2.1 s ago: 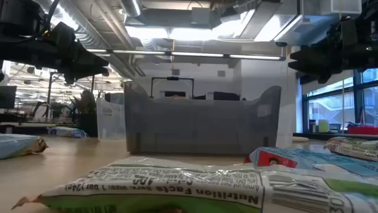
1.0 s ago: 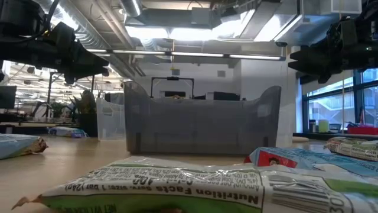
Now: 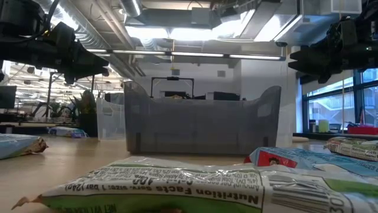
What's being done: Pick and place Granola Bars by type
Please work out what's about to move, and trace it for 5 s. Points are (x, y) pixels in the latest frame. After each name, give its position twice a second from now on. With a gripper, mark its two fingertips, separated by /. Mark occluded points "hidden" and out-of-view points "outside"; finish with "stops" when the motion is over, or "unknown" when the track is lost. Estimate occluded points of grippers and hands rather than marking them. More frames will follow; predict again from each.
robot's left gripper: (107, 71)/(108, 65) (107, 71)/(108, 65) (105, 71)/(108, 66) (105, 71)/(108, 66) (106, 71)/(108, 65) (106, 71)/(108, 65) (105, 72)/(109, 63) (107, 57)/(108, 47) (102, 70)/(104, 64) (82, 83)/(80, 82) (83, 91)/(70, 91)
robot's right gripper: (289, 58)/(288, 66) (289, 58)/(288, 65) (288, 60)/(289, 69) (288, 62)/(291, 70) stops

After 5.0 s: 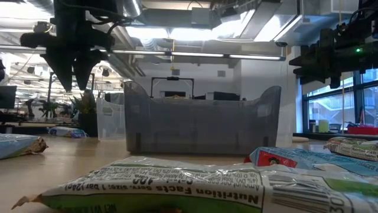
blue and white granola bar: (67, 132) (67, 132) (67, 132) (67, 132) (67, 132) (67, 132) (67, 132) (70, 132) (75, 135) (46, 136) (38, 136)
robot's left gripper: (83, 91)/(70, 91) (83, 104)/(68, 106) (74, 108)/(65, 110) (68, 104)/(68, 107) (77, 81)/(85, 80) (73, 104)/(83, 104) (70, 120)/(79, 121) (64, 129)/(73, 130) (71, 138)/(79, 137) (47, 141)/(46, 137) (23, 144)/(12, 139)

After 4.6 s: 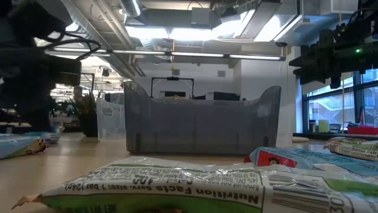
blue and white granola bar: (40, 136) (38, 136) (35, 135) (32, 135) (31, 133) (30, 133) (30, 134) (31, 118) (53, 91) (103, 77) (143, 72)
robot's left gripper: (39, 141)/(37, 136) (25, 146)/(12, 143) (30, 129)/(14, 128) (24, 127)/(30, 123) (15, 130)/(33, 127) (1, 148)/(20, 149) (5, 148)/(19, 149) (14, 139)/(21, 139) (87, 73)/(92, 69) (141, 53)/(143, 48) (148, 85)/(149, 83)

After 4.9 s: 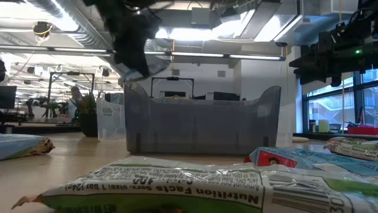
blue and white granola bar: (144, 67) (142, 91) (141, 115) (136, 133) stops
robot's left gripper: (146, 79)/(147, 77) (150, 111)/(151, 110) (149, 114)/(150, 114) (147, 115)/(149, 114) (138, 84)/(145, 77) (61, 61)/(78, 57) outside/(15, 85) outside outside outside outside

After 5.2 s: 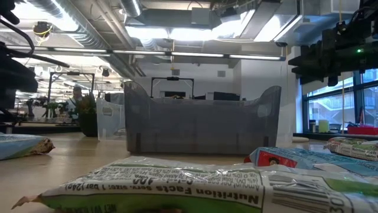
orange and blue granola bar: hidden (14, 130) (102, 61) (144, 67) (185, 73) (209, 83) (210, 109) (213, 141) stops
robot's left gripper: outside outside (111, 65)/(116, 58) (189, 7)/outside (207, 54)/(209, 50) (209, 82)/(212, 79) (203, 89)/(206, 86) (182, 89)/(187, 82) (173, 52)/(181, 41) (161, 1)/outside (138, 22)/(141, 9)
robot's right gripper: (288, 64)/(291, 71) (288, 64)/(291, 71) (288, 64)/(291, 71) (288, 64)/(291, 71) (288, 64)/(291, 71) (288, 64)/(291, 71) (288, 64)/(291, 71) (288, 64)/(291, 71) (289, 50)/(290, 59) (293, 43)/(297, 53) (310, 92)/(326, 97)

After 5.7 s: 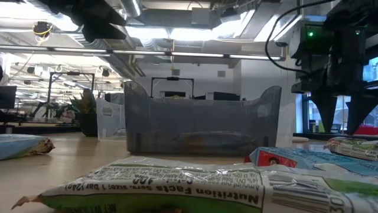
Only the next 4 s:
white and green granola bar: (352, 143) (353, 144) (349, 144) (343, 131) (307, 106) (252, 76) (231, 88) hidden hidden
robot's right gripper: (326, 133)/(348, 135) (328, 147)/(350, 148) (333, 149)/(348, 149) (335, 138)/(347, 139) (284, 80)/(290, 84) (229, 41)/(232, 45) (220, 96)/(223, 96) (232, 116)/(233, 116) (234, 117)/(235, 117)

